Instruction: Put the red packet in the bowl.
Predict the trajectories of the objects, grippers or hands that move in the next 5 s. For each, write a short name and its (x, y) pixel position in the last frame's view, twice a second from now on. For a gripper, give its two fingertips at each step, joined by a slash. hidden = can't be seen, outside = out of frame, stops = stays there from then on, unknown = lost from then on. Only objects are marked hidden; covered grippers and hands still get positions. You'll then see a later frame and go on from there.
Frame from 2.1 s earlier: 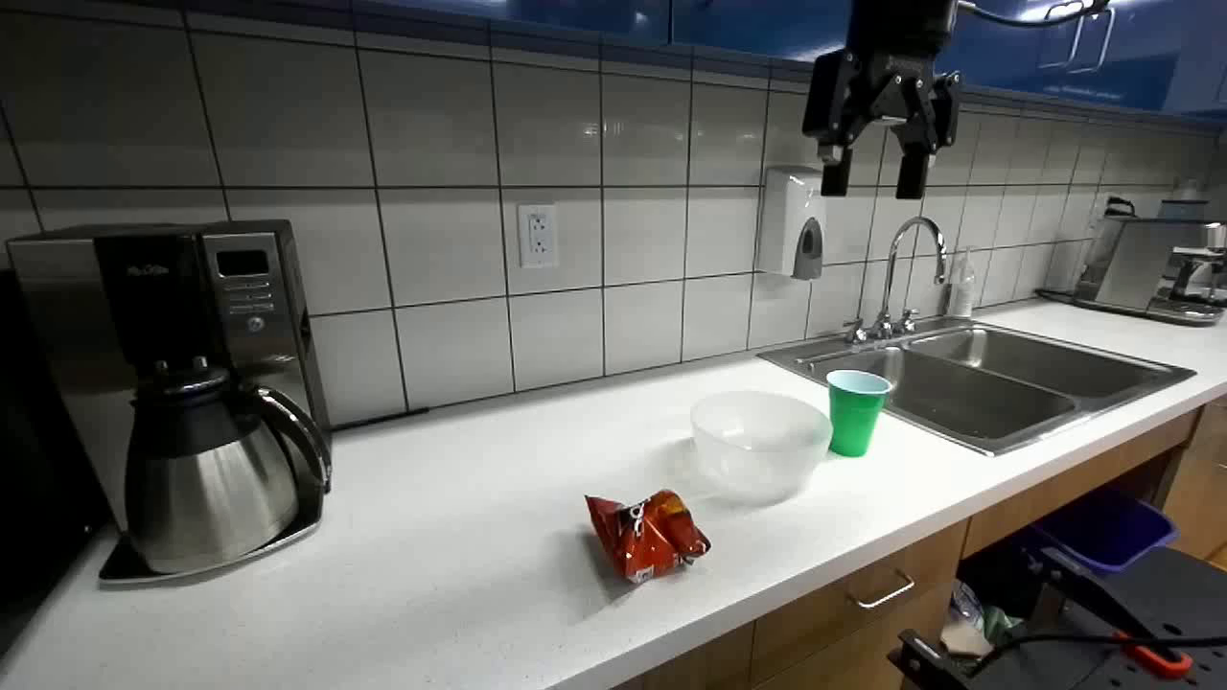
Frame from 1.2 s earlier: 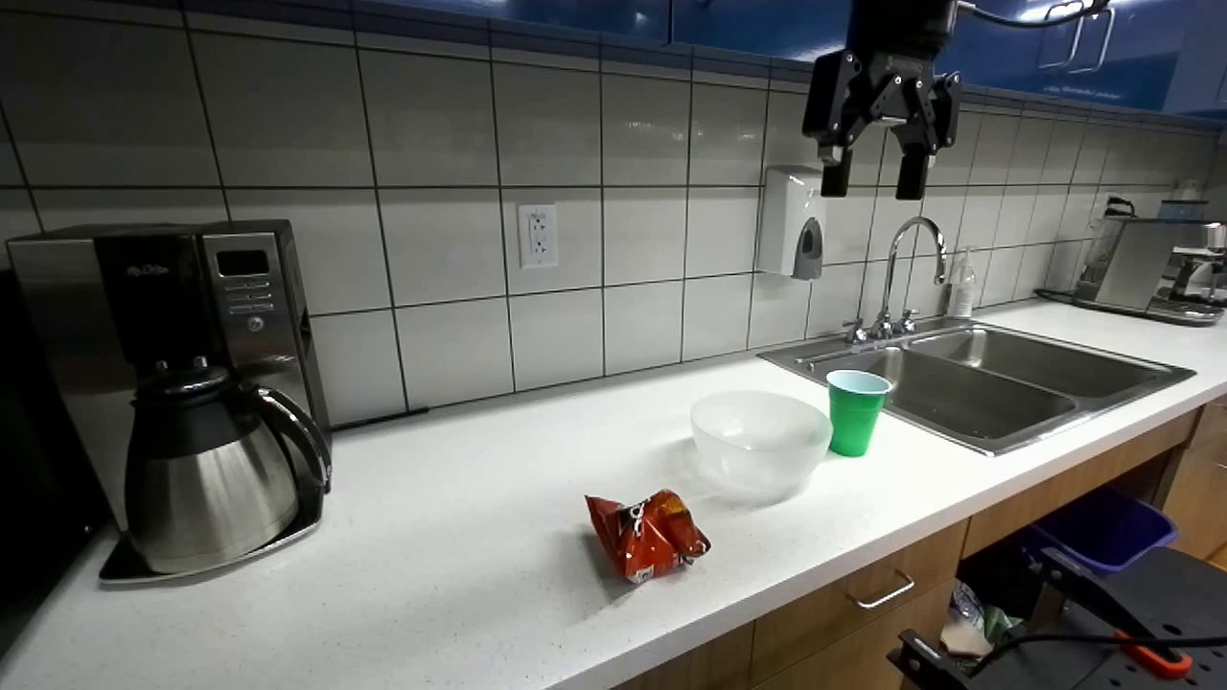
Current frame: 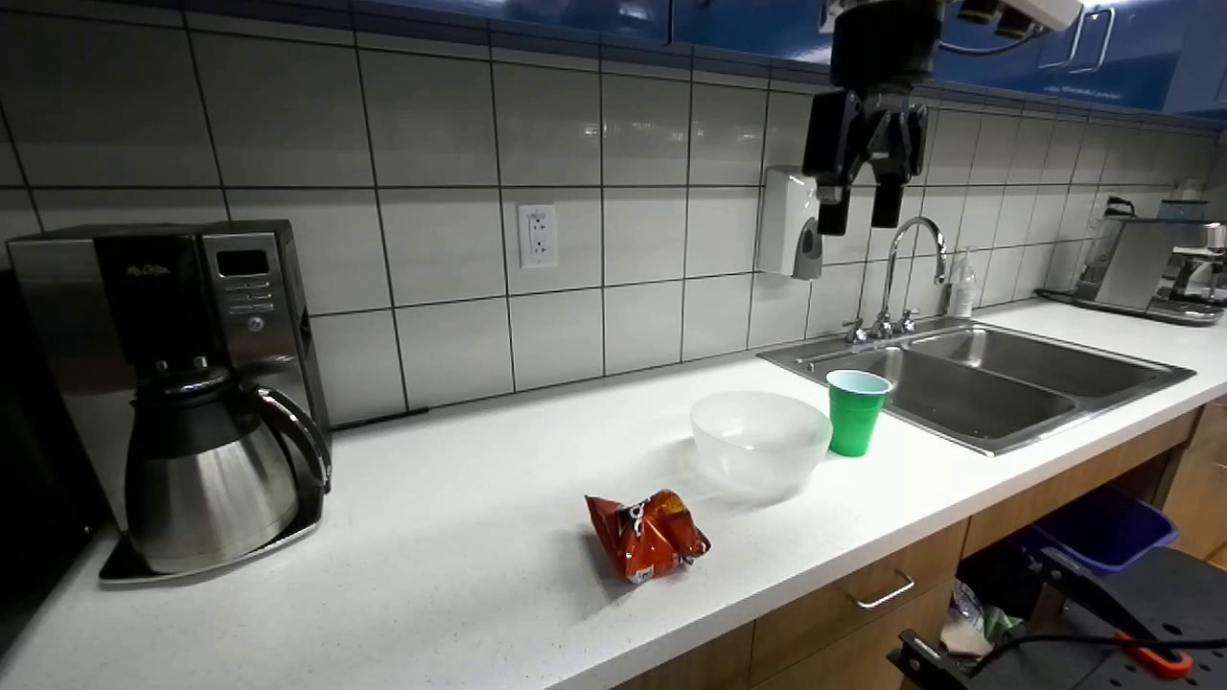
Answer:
gripper: (878, 227)/(835, 235) (824, 264)/(801, 291) (761, 300)/(750, 336) (712, 350)/(711, 393) (667, 381)/(679, 426) (655, 391)/(682, 436) (657, 414)/(692, 459) (647, 445)/(685, 493) (639, 468)/(679, 516) (640, 481)/(678, 527) (648, 507)/(662, 525)

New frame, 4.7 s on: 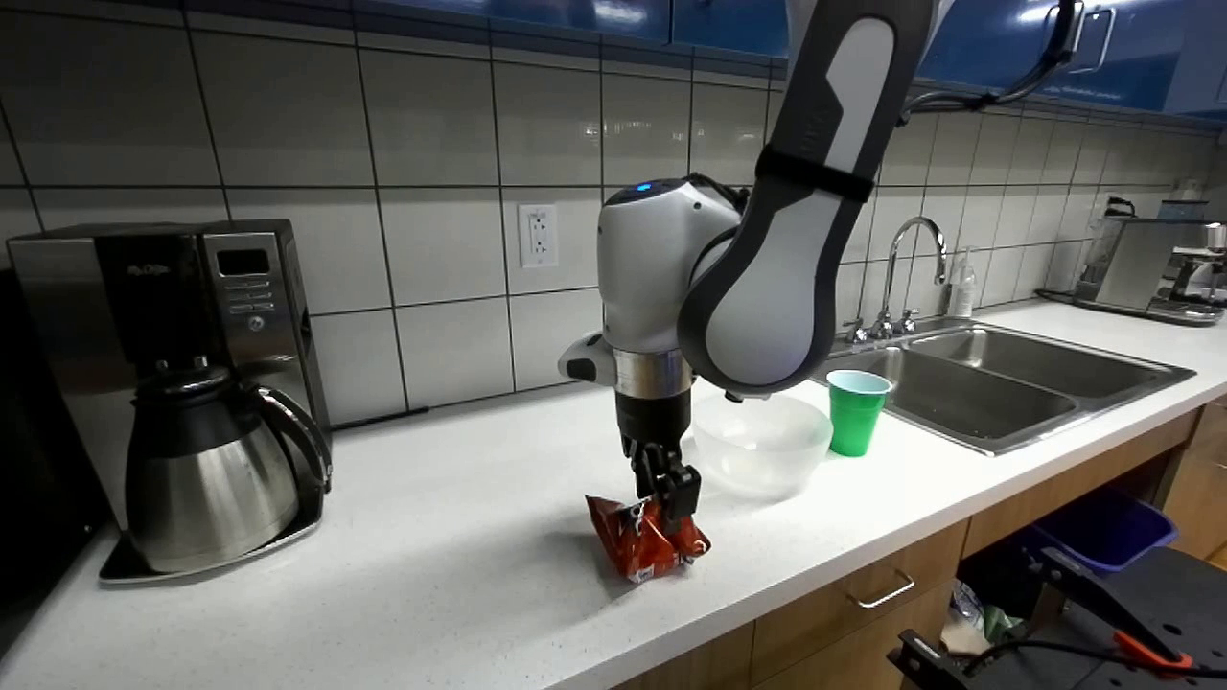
red snack packet: (648, 535) (649, 536) (639, 526) (628, 484) (651, 437) (705, 407) (754, 401) (782, 425) (789, 446) stops
gripper: (643, 495)/(670, 529) (653, 514)/(657, 518) (649, 514)/(650, 514) (631, 464)/(631, 464) (653, 420)/(653, 420) (715, 388)/(715, 389) (764, 383)/(764, 383) (793, 412)/(793, 413) (798, 425)/(801, 436) (793, 410)/(804, 446) (780, 385)/(790, 428)

